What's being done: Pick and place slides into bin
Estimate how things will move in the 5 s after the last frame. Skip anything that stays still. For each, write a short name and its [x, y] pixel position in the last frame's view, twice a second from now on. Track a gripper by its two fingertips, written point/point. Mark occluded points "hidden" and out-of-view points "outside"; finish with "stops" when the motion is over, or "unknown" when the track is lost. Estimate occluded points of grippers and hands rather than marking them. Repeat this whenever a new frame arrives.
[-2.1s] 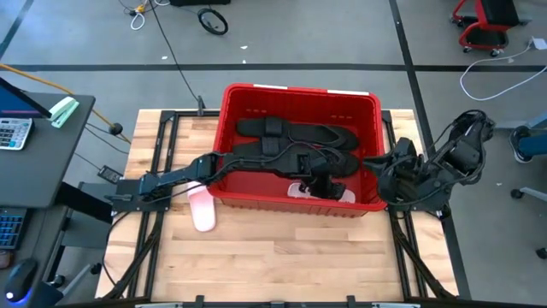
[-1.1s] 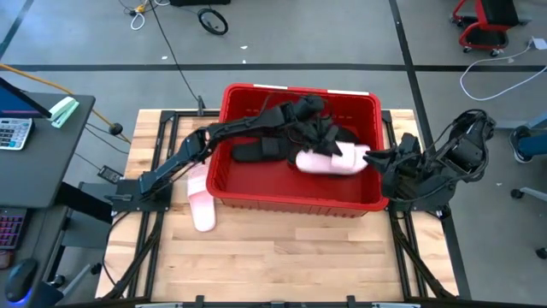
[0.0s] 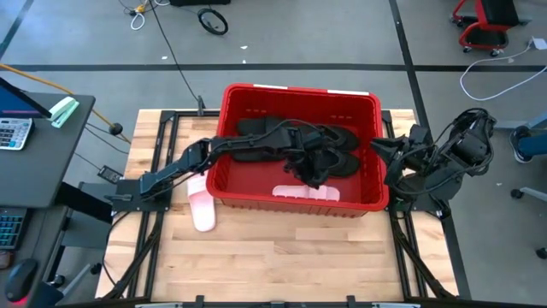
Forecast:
pink slide: [306, 193] [306, 193] [306, 192] [306, 192] [306, 192] [306, 192] [309, 191] [311, 190] [313, 189] [316, 188] [319, 189]
red plastic bin: [298, 149] [298, 149] [298, 149] [298, 149] [298, 149] [299, 149] [301, 148] [303, 147] [306, 146] stops
robot's left gripper: [313, 186]/[318, 188] [333, 156]/[335, 158] [291, 198]/[291, 199] [245, 230]/[245, 230] [201, 251]/[203, 255] [184, 217]/[189, 226] [187, 200]/[191, 208] [184, 194]/[188, 201] [192, 185]/[196, 191] [196, 177]/[200, 183] [186, 183]/[187, 184]
robot's right gripper: [370, 142]/[373, 138] [366, 154]/[368, 149] [358, 163]/[360, 158] [357, 160]/[360, 156] [357, 153]/[360, 149] [356, 150]/[359, 147] [355, 138]/[358, 136] [354, 137]/[357, 135] [354, 138]/[357, 136] [352, 141]/[355, 139] [348, 146]/[351, 144]

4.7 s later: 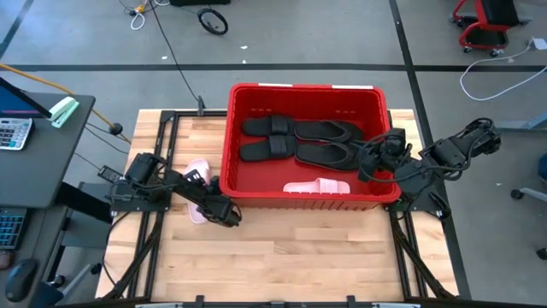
pink slide: [198, 191] [205, 209] [216, 243] [243, 225] [277, 176] [303, 156] [315, 162] [308, 170] [298, 173] [288, 171] [293, 178]
robot's left gripper: [195, 178]/[198, 182] [193, 189]/[193, 190] [206, 229]/[206, 229] [247, 213]/[247, 214] [274, 146]/[274, 147] [311, 139]/[311, 139] [320, 149]/[320, 149] [306, 160]/[305, 161] [298, 159]/[297, 160] [292, 159]/[291, 159] [294, 166]/[292, 170]
robot's right gripper: [350, 143]/[354, 140] [347, 147]/[351, 144] [346, 150]/[349, 148] [346, 149]/[350, 146] [349, 143]/[352, 140] [371, 116]/[375, 114] [414, 86]/[420, 85] [410, 88]/[416, 86] [393, 96]/[399, 94] [391, 98]/[397, 95] [393, 102]/[399, 99]

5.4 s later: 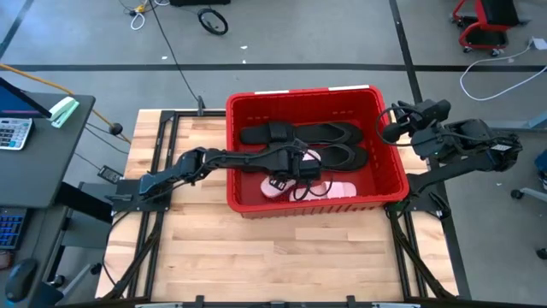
robot's left gripper: [294, 155]/[289, 163] [285, 159]/[280, 171] [254, 129]/[259, 142] [188, 113]/[193, 125] [203, 138]/[208, 148] [212, 152]/[216, 159] [190, 138]/[194, 145] [187, 137]/[191, 145] [188, 140]/[192, 148] [180, 140]/[183, 148] [199, 155]/[200, 163]
robot's right gripper: [392, 104]/[398, 101] [380, 115]/[384, 112] [394, 115]/[396, 112] [402, 128]/[404, 123] [389, 156]/[388, 151] [390, 162]/[388, 157] [391, 163]/[389, 157] [376, 170]/[374, 164] [370, 175]/[368, 169] stops

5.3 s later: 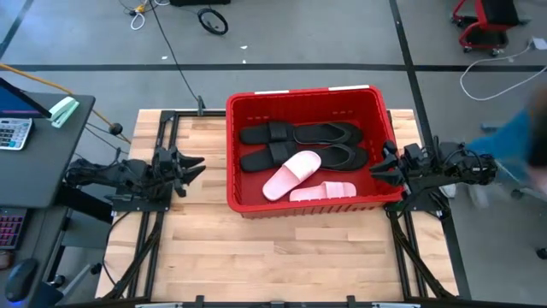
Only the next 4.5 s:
robot's right gripper: [370, 175]/[368, 170] [368, 178]/[366, 172] [357, 183]/[356, 178] stops

